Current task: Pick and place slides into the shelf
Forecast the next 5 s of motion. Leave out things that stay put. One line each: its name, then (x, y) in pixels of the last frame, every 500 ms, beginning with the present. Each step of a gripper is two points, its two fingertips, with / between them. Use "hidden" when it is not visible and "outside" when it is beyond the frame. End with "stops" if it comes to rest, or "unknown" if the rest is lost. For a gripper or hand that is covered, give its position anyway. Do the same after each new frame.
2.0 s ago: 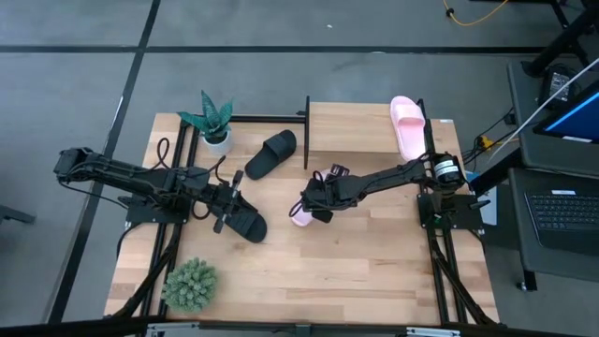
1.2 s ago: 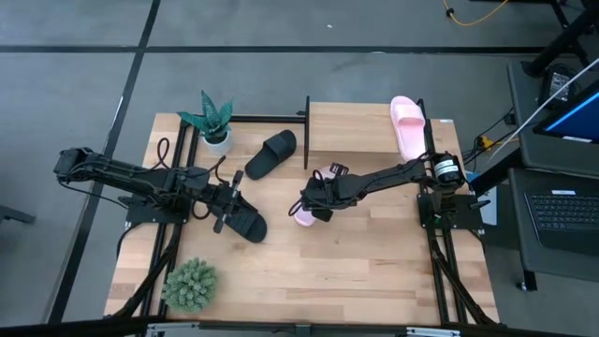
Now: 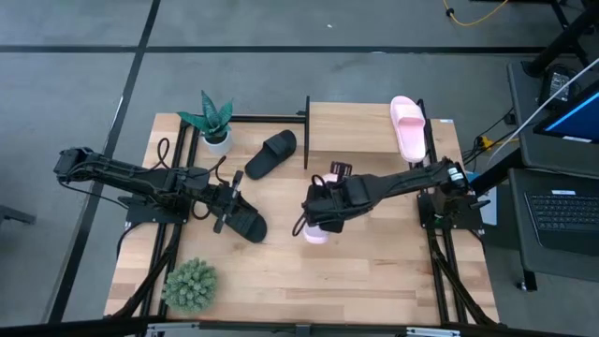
pink slide sandal: (323, 208) (332, 181) (345, 153) (359, 145) (372, 142) (375, 136) (378, 130) stops
robot's right gripper: (329, 192)/(329, 191) (337, 168)/(338, 167) (351, 137)/(351, 136) (368, 129)/(368, 128) (381, 128)/(382, 128) (384, 120)/(384, 119) stops

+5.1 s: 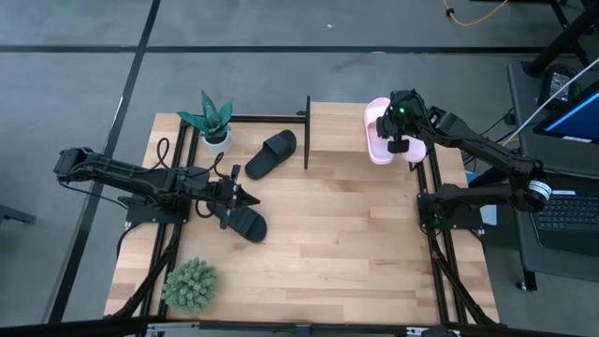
robot's right gripper: (385, 119)/(385, 117) (384, 119)/(384, 117) (383, 123)/(384, 118) (383, 125)/(384, 116) (385, 128)/(387, 119) (383, 126)/(386, 116) (370, 137)/(371, 131) (357, 149)/(357, 148) (333, 183)/(333, 183) (328, 203)/(328, 203) (330, 208)/(330, 208)

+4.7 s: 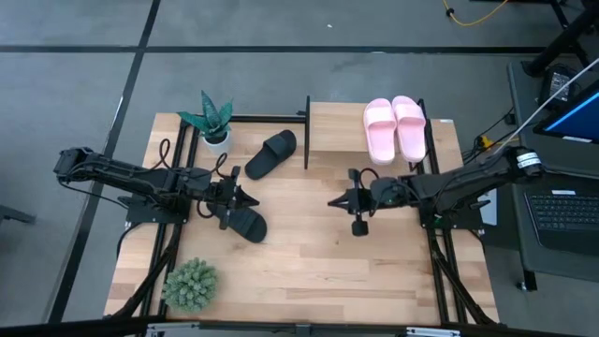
robot's left gripper: (259, 203)/(259, 203) (258, 208)/(258, 208) (268, 191)/(268, 191) (270, 165)/(270, 165) (271, 151)/(271, 151) (272, 151)/(272, 153) (269, 147)/(268, 153) (264, 144)/(264, 150) (270, 140)/(270, 146) stops
robot's right gripper: (329, 205)/(329, 205) (332, 208)/(332, 208) (331, 192)/(331, 192) stops

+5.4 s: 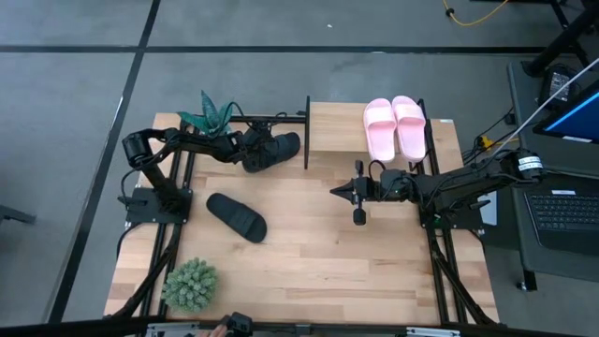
black slide sandal: (272, 152) (271, 151) (272, 152) (275, 154) (281, 154) (287, 151) (290, 148) stops
robot's right gripper: (330, 192)/(330, 192) (330, 192)/(331, 192) (330, 192)/(330, 192) (330, 192)/(330, 191) (326, 185)/(326, 184) (318, 172)/(319, 166) (292, 170)/(296, 158) (285, 163)/(289, 151) (288, 157)/(292, 146) (286, 167)/(290, 155) (289, 161)/(293, 150)

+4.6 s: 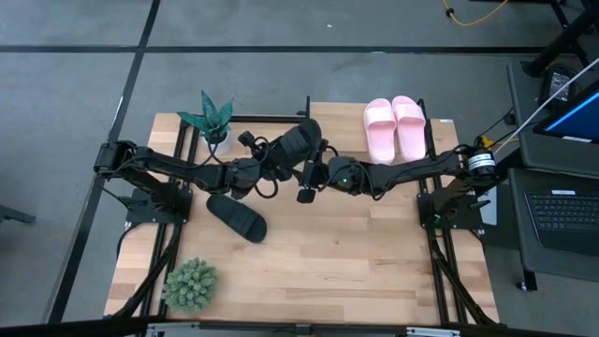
black slide sandal: (294, 150) (294, 146) (295, 147) (295, 147) (299, 144) (299, 144) (299, 144) (298, 146) (304, 138) (323, 128) (337, 116)
robot's left gripper: (282, 137)/(282, 137) (282, 138)/(282, 138) (283, 140)/(283, 140) (285, 144)/(285, 144) (285, 145)/(286, 145) (286, 146)/(286, 146) (286, 146)/(286, 146) (286, 146)/(289, 149) (274, 145)/(279, 151) (266, 148)/(270, 153) (266, 148)/(269, 151)
robot's right gripper: (286, 167)/(290, 155) (290, 160)/(294, 149) (293, 155)/(298, 144) (298, 149)/(303, 139) (301, 144)/(306, 134) (302, 141)/(304, 138) (303, 140)/(303, 139) (303, 140)/(303, 139) (308, 133)/(309, 133) (331, 120)/(331, 120) (347, 106)/(347, 106)

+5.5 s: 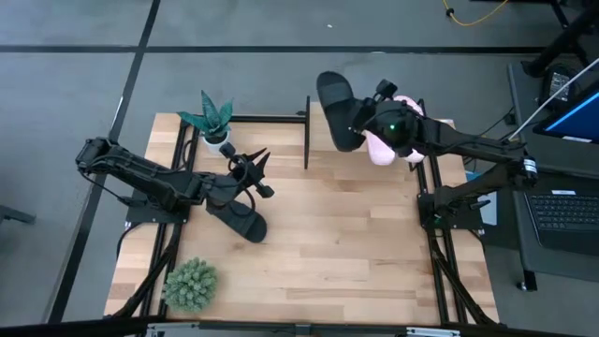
black slide sandal: (341, 111) (344, 118) (348, 121) (351, 123) stops
robot's right gripper: (350, 97)/(350, 97) (352, 104)/(352, 104) (355, 110)/(355, 109) (357, 114)/(357, 113) (360, 112)/(360, 111) (360, 115)/(360, 114) (361, 117)/(361, 117) stops

